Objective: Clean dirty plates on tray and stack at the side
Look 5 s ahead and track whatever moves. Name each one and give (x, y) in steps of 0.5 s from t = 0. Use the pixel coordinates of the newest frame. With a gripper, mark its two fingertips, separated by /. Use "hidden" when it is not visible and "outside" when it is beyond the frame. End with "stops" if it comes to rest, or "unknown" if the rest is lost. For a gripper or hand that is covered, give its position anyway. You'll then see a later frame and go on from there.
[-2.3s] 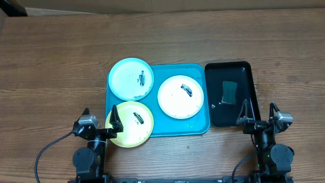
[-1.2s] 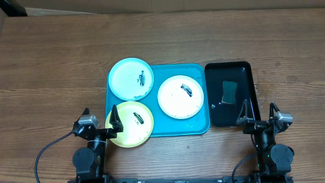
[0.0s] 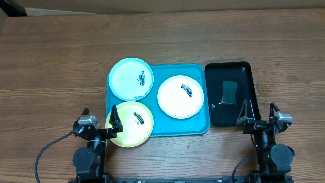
robot's left gripper: (88, 110)/(113, 107) (94, 116)/(118, 113) (107, 105)/(131, 103) (141, 106)/(142, 106) (156, 113)/(156, 113) (150, 109)/(154, 108) (154, 106)/(160, 104) (156, 107)/(159, 106) (158, 105)/(162, 104) stops
robot's right gripper: (244, 101)/(271, 103) (244, 101)/(271, 103) (244, 101)/(271, 103) (244, 101)/(270, 102) (231, 108)/(253, 107) (244, 75)/(273, 80) (233, 71)/(258, 79) (230, 76)/(254, 85) (229, 71)/(253, 78) (230, 70)/(254, 78) (231, 77)/(250, 83)

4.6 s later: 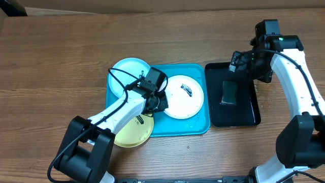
white plate: (181, 97) (181, 97) (181, 97) (181, 97) (181, 97) (181, 97) (182, 100) (183, 104) (183, 104) (182, 101) (180, 100)
robot's right gripper: (231, 70)/(254, 78) (231, 79)/(250, 85) (220, 92)/(239, 94) (223, 94)/(238, 95) (225, 94)/(236, 95) (226, 95)/(235, 96) (229, 97)/(232, 97) (232, 91)/(233, 91) (233, 91)/(233, 91) (233, 91)/(233, 91) (231, 99)/(232, 99)

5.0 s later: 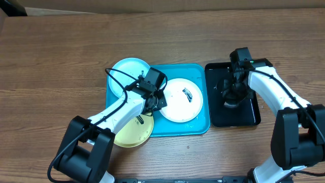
green sponge: (232, 96) (233, 90) (228, 94) (210, 92) (192, 90) (185, 89) (183, 90) (178, 94) (179, 85) (217, 80) (235, 89)
robot's right gripper: (232, 99)/(232, 99) (232, 92)/(232, 92) (228, 83)/(228, 83) (190, 85)/(190, 85) (189, 87)/(189, 87) (187, 87)/(187, 87) (187, 90)/(187, 90) (183, 103)/(183, 103) (179, 93)/(179, 93) (218, 81)/(219, 81) (229, 92)/(240, 92)

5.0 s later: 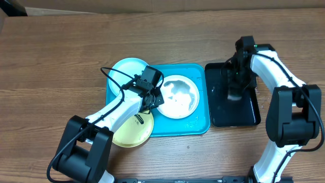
white plate: (177, 97) (177, 97) (178, 96) (178, 80) (192, 66) (228, 73) (241, 74) (241, 73) (236, 73) (227, 74) (219, 75)
robot's left gripper: (154, 102)/(155, 102) (152, 103)/(157, 101) (157, 102)/(157, 102) (153, 83)/(153, 83) (170, 68)/(170, 68) (200, 73)/(200, 73) (224, 71)/(224, 71) (225, 65)/(225, 65) (227, 66)/(227, 66) (225, 68)/(226, 68) (202, 77)/(202, 77)
robot's right gripper: (230, 91)/(239, 91) (240, 63)/(257, 66) (273, 64)/(298, 75) (274, 64)/(299, 75) stops

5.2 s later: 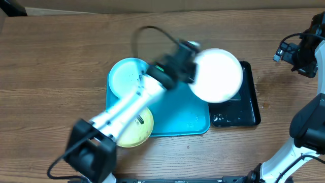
white plate: (216, 76) (107, 55) (76, 74) (80, 85) stops
yellow plate: (129, 124) (129, 124) (129, 124) (129, 124) (129, 124) (129, 124) (129, 124) (129, 124) (131, 125) (136, 129) (136, 129)
robot's left gripper: (188, 70)/(188, 70) (88, 71)/(88, 71) (53, 94)/(53, 94) (62, 102)/(68, 92) (103, 90)/(110, 85) (99, 123)/(109, 118) (95, 151)/(108, 140) (106, 152)/(115, 142) (114, 149)/(119, 143) (117, 146)/(117, 146) (116, 147)/(118, 145)

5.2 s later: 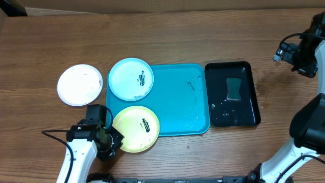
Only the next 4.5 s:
yellow plate: (136, 129) (136, 129) (136, 129) (140, 126) (148, 113) (166, 106) (174, 106) stops
robot's left gripper: (116, 147)/(118, 145) (116, 148)/(119, 145) (117, 146)/(118, 144) (122, 142)/(122, 142) (126, 123)/(126, 123) (144, 106)/(144, 106) (150, 96)/(155, 94) (152, 87)/(154, 87) (151, 92)/(155, 93) (151, 93)/(155, 94)

